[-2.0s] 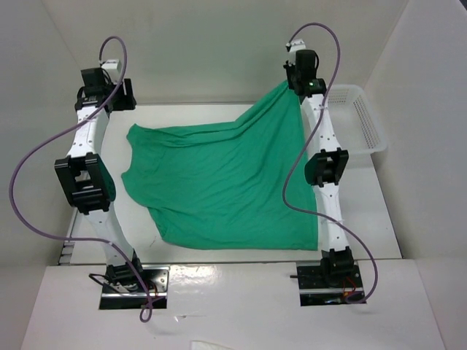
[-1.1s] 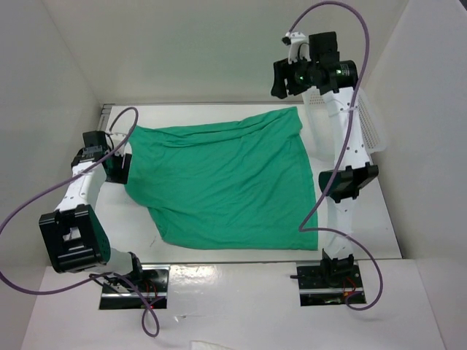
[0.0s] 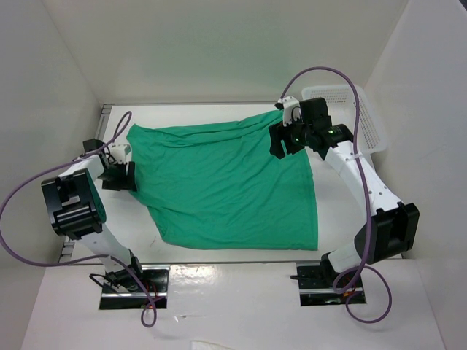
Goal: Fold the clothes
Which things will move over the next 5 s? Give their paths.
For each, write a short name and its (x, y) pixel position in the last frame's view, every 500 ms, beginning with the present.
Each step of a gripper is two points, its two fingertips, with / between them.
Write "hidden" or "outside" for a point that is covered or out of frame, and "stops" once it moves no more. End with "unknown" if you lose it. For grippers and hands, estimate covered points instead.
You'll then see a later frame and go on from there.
green tank top: (228, 183) (231, 181) (234, 178) (236, 177) (237, 176) (238, 176) (238, 176) (238, 176) (238, 176) (231, 174) (228, 175)
robot's left gripper: (121, 189)/(136, 189) (134, 183)/(134, 183) (151, 119)/(167, 126) (153, 162)/(171, 170) (162, 147)/(167, 149) (164, 141)/(173, 143) (158, 135)/(167, 135) (165, 141)/(171, 141) (169, 142)/(169, 142) (119, 133)/(119, 133) (108, 178)/(108, 178)
robot's right gripper: (270, 151)/(285, 143) (270, 151)/(285, 143) (270, 151)/(285, 142) (270, 151)/(286, 142) (270, 151)/(286, 142) (270, 150)/(285, 142) (270, 152)/(285, 143) (270, 152)/(285, 144) (270, 152)/(285, 144) (270, 153)/(284, 145) (261, 165)/(274, 154)

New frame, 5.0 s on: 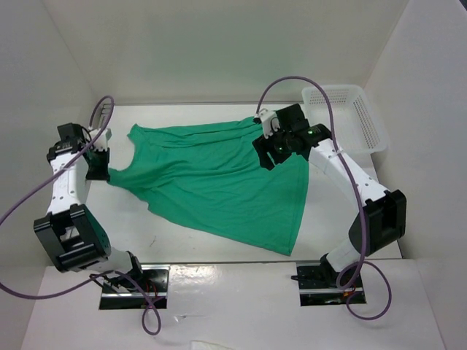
robot's left gripper: (108, 178)/(108, 178) (99, 207)/(99, 207) (98, 197)/(98, 197) (98, 190)/(98, 190) (98, 189)/(98, 189) (98, 189)/(98, 189) (98, 189)/(98, 189) (84, 179)/(105, 179) (128, 158)/(147, 162) (102, 179)/(122, 183) (128, 179)/(144, 184)
robot's right gripper: (261, 165)/(274, 154) (260, 174)/(271, 162) (250, 220)/(255, 204) (255, 240)/(257, 225) (256, 243)/(257, 228) (268, 242)/(268, 229) (282, 245)/(281, 232) (262, 187)/(269, 169) (263, 160)/(276, 151) (267, 195)/(275, 181) (265, 197)/(276, 185)

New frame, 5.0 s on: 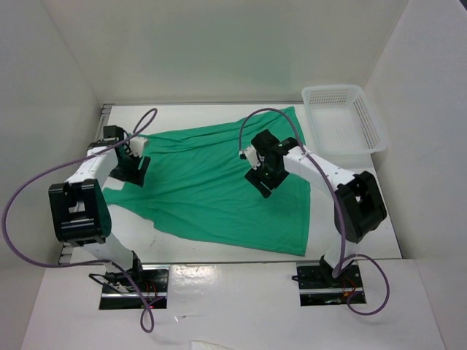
green tank top: (225, 183) (225, 183) (225, 180) (225, 175) (225, 168) stops
robot's left gripper: (126, 180)/(142, 185) (137, 183)/(155, 187) (139, 179)/(158, 183) (140, 169)/(159, 172) (141, 153)/(160, 155) (139, 145)/(158, 147) (106, 182)/(116, 180) (109, 185)/(115, 183) (101, 180)/(110, 178) (104, 178)/(112, 176) (110, 179)/(116, 178)
robot's right gripper: (265, 197)/(276, 185) (269, 196)/(285, 187) (277, 193)/(295, 187) (278, 176)/(297, 171) (279, 161)/(298, 156) (277, 153)/(296, 148) (285, 165)/(304, 157) (287, 174)/(304, 164) stops

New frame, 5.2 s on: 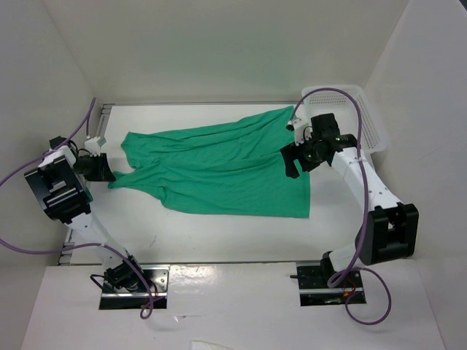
green tank top: (225, 167) (225, 167) (225, 167) (225, 167) (225, 168) (225, 168) (212, 157) (188, 147) (198, 145) (235, 156) (240, 156)
robot's left gripper: (111, 179)/(116, 179) (117, 184)/(117, 184) (116, 184)/(116, 184) (116, 185)/(116, 185) (115, 186)/(115, 186) (116, 187)/(116, 187) (95, 147)/(95, 147) (53, 113)/(53, 113) (38, 88)/(38, 88) (55, 88)/(55, 88) (36, 73)/(36, 73)
robot's right gripper: (287, 174)/(304, 164) (290, 177)/(307, 165) (297, 202)/(308, 185) (298, 222)/(302, 204) (301, 221)/(303, 210) (302, 213)/(302, 213) (296, 159)/(296, 159) (322, 122)/(322, 122) (368, 80)/(368, 80) (403, 75)/(403, 75) (383, 53)/(383, 53)

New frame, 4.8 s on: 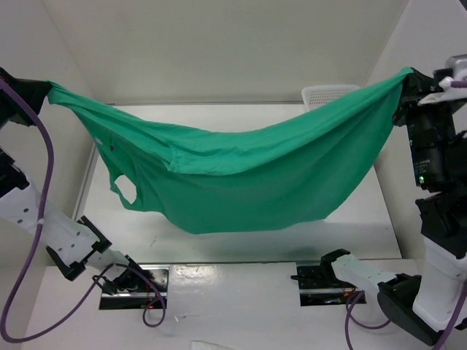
green tank top: (244, 165) (234, 143) (224, 121) (221, 109) (258, 154) (227, 159) (223, 126) (240, 104) (242, 94) (232, 122) (227, 144)
robot's left gripper: (47, 80)/(47, 80) (21, 71)/(21, 71) (1, 72)/(1, 72) (8, 76)/(8, 76) (43, 79)/(43, 79) (19, 72)/(19, 72) (67, 53)/(67, 53) (102, 54)/(102, 54) (69, 44)/(69, 44) (60, 45)/(60, 45) (58, 43)/(58, 43)
robot's right gripper: (405, 64)/(405, 64) (369, 37)/(369, 37) (403, 16)/(403, 16) (402, 31)/(402, 31) (430, 57)/(430, 57) (389, 40)/(389, 40) (349, 26)/(349, 26) (346, 19)/(346, 19) (356, 6)/(356, 6) (381, 8)/(381, 8) (369, 4)/(369, 4)

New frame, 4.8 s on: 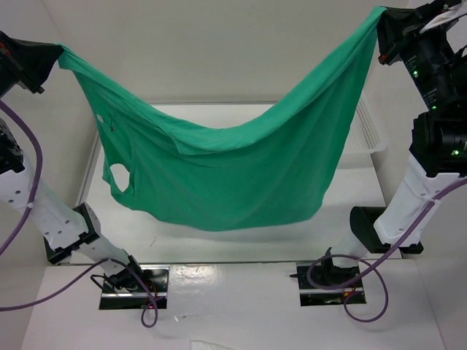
green tank top: (229, 149) (223, 135) (227, 142) (230, 150) (233, 164) (239, 188) (239, 201) (237, 201) (236, 192) (235, 178) (235, 178)
robot's left gripper: (60, 44)/(60, 44) (63, 43)/(63, 43) (99, 40)/(99, 40) (89, 42)/(89, 42) (84, 79)/(84, 79) (98, 95)/(98, 95) (126, 153)/(126, 153) (128, 135)/(128, 135) (143, 109)/(143, 109) (130, 111)/(147, 110) (93, 125)/(116, 118)
robot's right gripper: (377, 7)/(377, 7) (352, 6)/(352, 6) (328, 15)/(328, 15) (349, 6)/(349, 6) (373, 47)/(373, 47) (345, 62)/(345, 62) (302, 107)/(302, 107) (293, 111)/(293, 111) (290, 95)/(290, 95) (292, 94)/(307, 91) (236, 107)/(248, 96)

